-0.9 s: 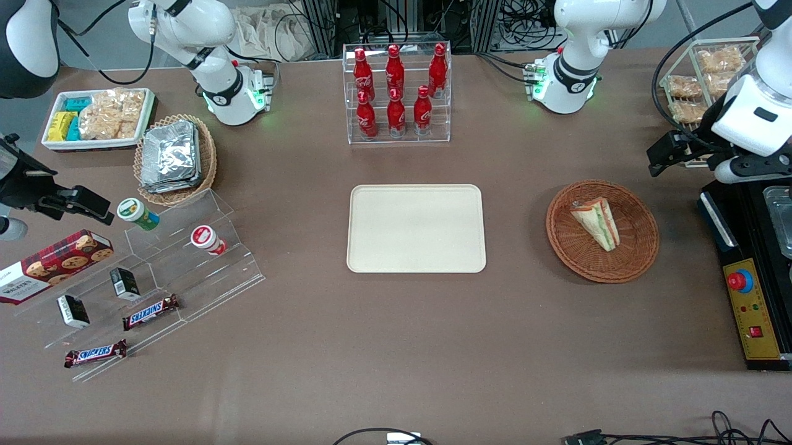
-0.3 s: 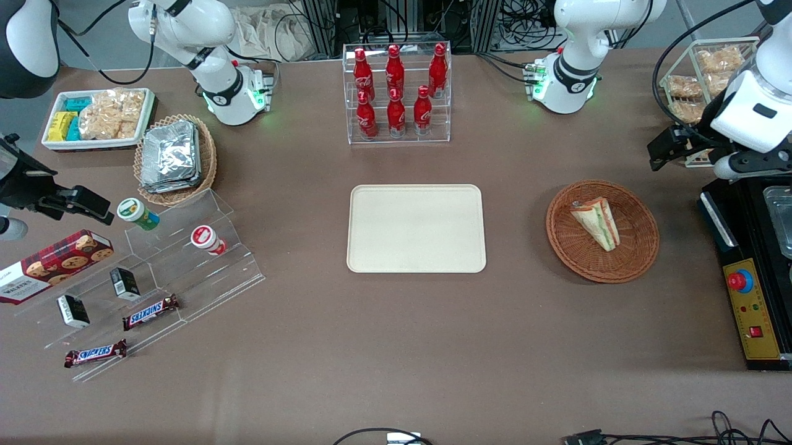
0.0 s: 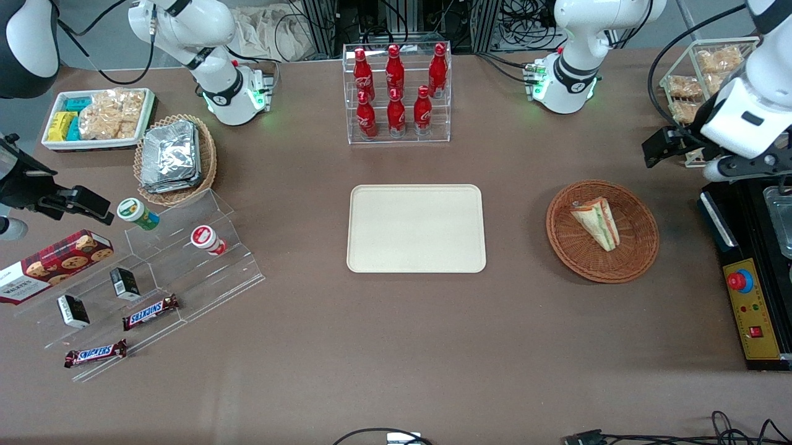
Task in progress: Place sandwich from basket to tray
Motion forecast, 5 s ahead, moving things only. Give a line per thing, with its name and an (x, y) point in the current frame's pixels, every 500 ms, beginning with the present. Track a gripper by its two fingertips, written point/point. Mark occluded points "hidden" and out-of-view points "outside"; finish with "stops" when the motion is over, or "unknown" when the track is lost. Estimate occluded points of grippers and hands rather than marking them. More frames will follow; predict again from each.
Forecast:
triangular sandwich: (596, 222) (596, 222) (596, 222) (601, 220) (618, 211) (635, 201) (609, 201) (544, 209) (478, 217) (457, 234) (459, 233)
gripper: (650, 163)/(703, 156) (613, 190)/(655, 181) (590, 203)/(625, 193) (585, 214)/(616, 203) (587, 214)/(609, 206) (609, 200)/(619, 197) (648, 164)/(656, 161) (548, 160)/(557, 160) (470, 185)/(477, 186) (453, 217)/(460, 218) (457, 218)/(463, 218)

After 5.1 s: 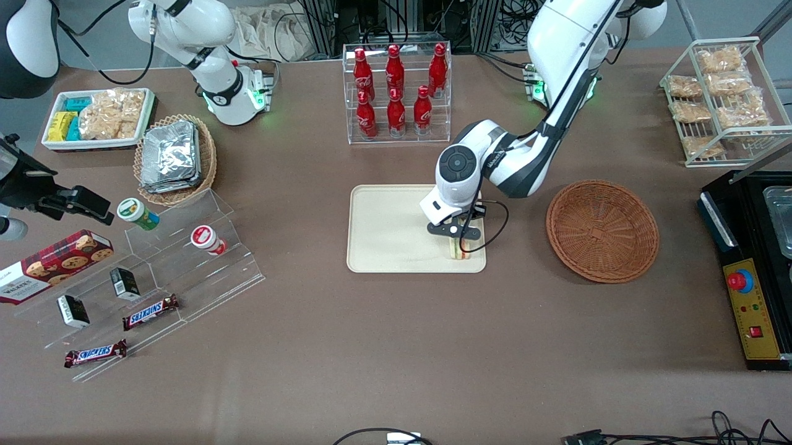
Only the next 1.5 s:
gripper: (458, 217)/(464, 218) (456, 215)/(476, 216) (466, 196)/(508, 194) (566, 198)/(616, 194)

